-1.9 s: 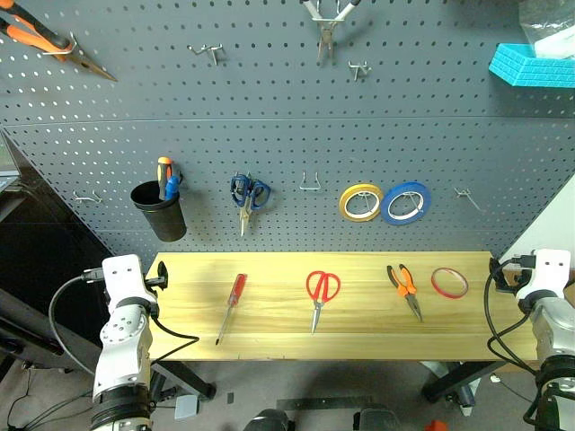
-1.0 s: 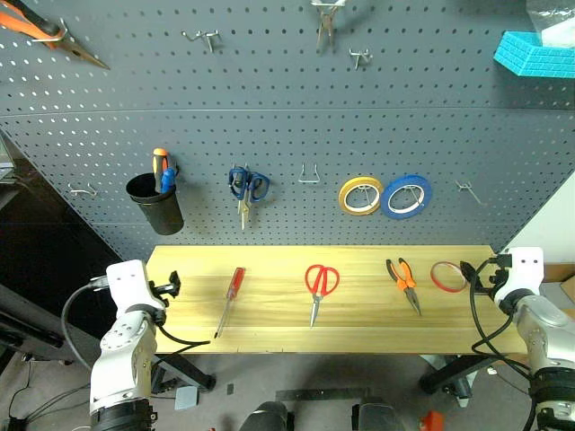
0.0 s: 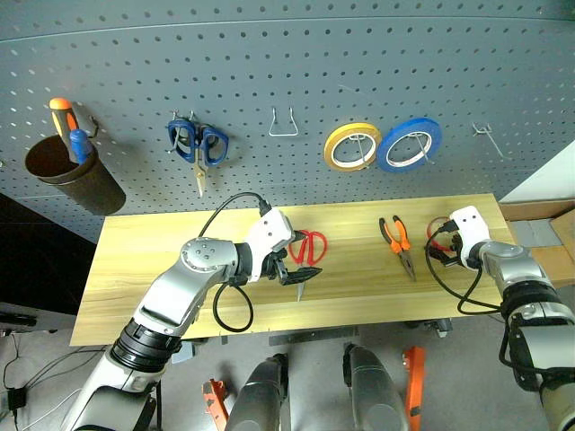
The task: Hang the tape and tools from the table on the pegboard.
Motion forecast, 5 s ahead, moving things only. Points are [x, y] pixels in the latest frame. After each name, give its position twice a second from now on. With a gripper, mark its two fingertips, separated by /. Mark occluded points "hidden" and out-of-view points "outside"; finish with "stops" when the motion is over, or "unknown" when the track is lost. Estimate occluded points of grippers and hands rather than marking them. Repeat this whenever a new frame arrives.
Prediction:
red tape roll: [443, 233] [445, 239] [456, 220] [473, 185] [489, 151] [465, 149] [454, 146] [455, 143] [451, 144] [446, 144] [445, 142]
orange and black pliers: [399, 245] [399, 245] [397, 244] [394, 242] [390, 239] [389, 239] [385, 238] [382, 237] [381, 235] [380, 232] [364, 219]
red-handled scissors: [305, 259] [306, 258] [306, 258] [303, 257] [300, 257] [299, 257] [295, 256] [293, 255] stops
red-handled screwdriver: hidden hidden hidden hidden [198, 274] [198, 274] hidden [192, 283] stops
left gripper: [323, 269]/[306, 236] [329, 278]/[316, 241] [344, 264]/[329, 227] [361, 239]/[340, 202] [378, 213]/[352, 177] [364, 203]/[337, 169] [331, 223]/[310, 191] [307, 244]/[291, 211] [302, 250]/[288, 217] [299, 251]/[283, 220] [276, 246]/[254, 218]
right gripper: [427, 248]/[450, 229] [433, 249]/[443, 236] [441, 229]/[448, 224] [452, 195]/[460, 190] [462, 161]/[472, 157] [439, 174]/[471, 170] [398, 208]/[433, 204] [367, 229]/[396, 222] [368, 233]/[386, 228] [373, 232]/[382, 229] [356, 220]/[366, 217]

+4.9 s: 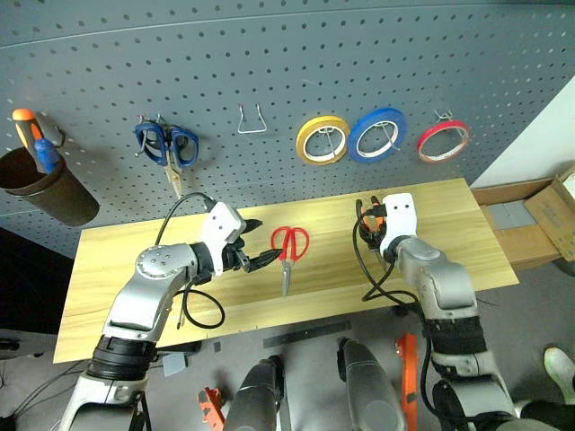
red tape roll: [443, 141] [451, 145] [459, 153] [453, 155] [449, 157] [445, 157] stops
orange and black pliers: [375, 228] [319, 184] [266, 92] [259, 70] [258, 76] [263, 101] [266, 119] stops
left gripper: [282, 251]/[262, 222] [252, 227]/[223, 205] [244, 226]/[214, 207] [250, 217]/[218, 196] [253, 213]/[221, 191] [254, 213]/[222, 190] [255, 214]/[223, 191] [265, 240]/[232, 223] [285, 267]/[251, 256] [297, 274]/[271, 269] [291, 272]/[285, 271]
right gripper: [368, 228]/[377, 225] [309, 187]/[322, 183] [252, 93]/[269, 92] [243, 72]/[261, 72] [244, 81]/[261, 81] [251, 110]/[266, 107] [246, 121]/[283, 109] [259, 161]/[304, 144] [282, 231]/[317, 205] [293, 271]/[321, 240] [299, 277]/[327, 247]

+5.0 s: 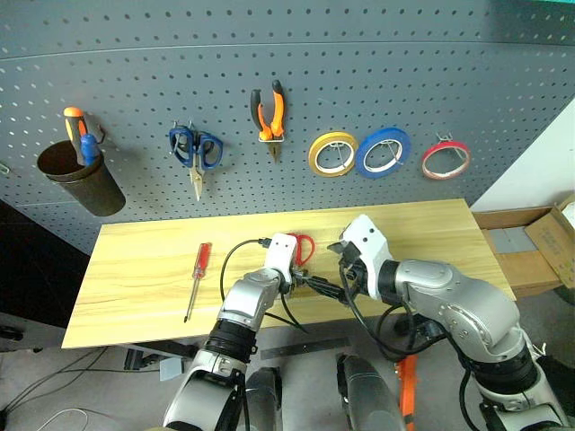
red tape roll: [446, 160] [446, 160] [444, 159] [448, 159] [457, 162] [460, 164] [463, 166] [463, 165] [461, 164] stops
orange and black pliers: [269, 119] [270, 120] [268, 120] [269, 120] [276, 120] [280, 120] [284, 121] [283, 121] stops
red-handled scissors: [294, 260] [296, 260] [287, 258] [237, 246] [199, 229] [196, 199] [192, 168] [204, 165] [198, 163] [196, 168] [201, 172]
left gripper: [291, 272]/[285, 271] [289, 271]/[284, 269] [279, 270]/[274, 268] [232, 261]/[226, 260] [194, 247]/[186, 246] [191, 218]/[183, 216] [189, 189]/[181, 187] [200, 186]/[191, 184] [193, 186]/[184, 184] [190, 190]/[182, 188] [197, 207]/[183, 204]
right gripper: [299, 277]/[327, 247] [339, 271]/[360, 240] [338, 263]/[359, 231] [336, 253]/[357, 217] [331, 244]/[350, 203] [323, 238]/[340, 195] [314, 233]/[331, 187] [314, 235]/[330, 189] [314, 238]/[330, 191] [314, 239]/[330, 192] [310, 236]/[329, 190]

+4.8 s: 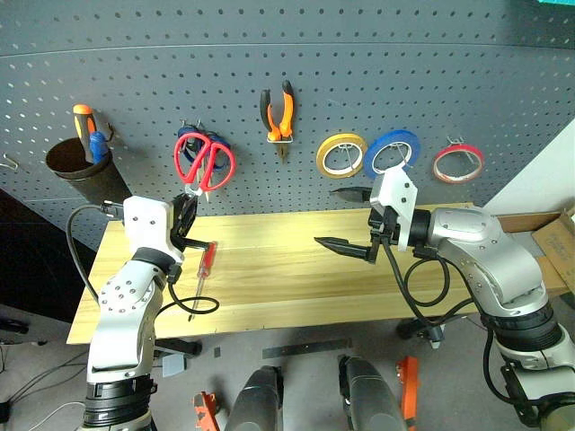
red tape roll: [457, 163] [457, 163] [457, 163] [451, 162] [449, 163] [449, 167] [447, 172] [445, 173] [445, 174] [440, 172] [436, 172]
orange and black pliers: [279, 121] [279, 121] [279, 121] [273, 122] [272, 124] [275, 128] [278, 133] [277, 135] [276, 136] [272, 136] [268, 137]
red-handled scissors: [200, 174] [202, 168] [203, 162] [198, 162] [196, 164] [199, 167] [204, 169] [202, 171] [202, 171] [198, 172] [194, 173]
red-handled screwdriver: [203, 277] [203, 277] [203, 277] [201, 279] [185, 264] [145, 222] [86, 149] [22, 80] [37, 91] [61, 134] [72, 151]
left gripper: [194, 196]/[187, 193] [201, 224]/[178, 221] [209, 252]/[170, 249] [211, 264]/[183, 261] [197, 248]/[181, 247] [156, 212]/[141, 212] [96, 142]/[76, 143] [28, 58]/[13, 65] [45, 70]/[21, 70] [69, 96]/[27, 98] [84, 91]/[15, 93]
right gripper: [314, 239]/[330, 191] [305, 232]/[328, 187] [296, 225]/[326, 183] [275, 239]/[302, 202] [260, 234]/[286, 194] [260, 212]/[283, 161] [259, 194]/[280, 137] [252, 184]/[275, 129] [232, 178]/[257, 122] stops

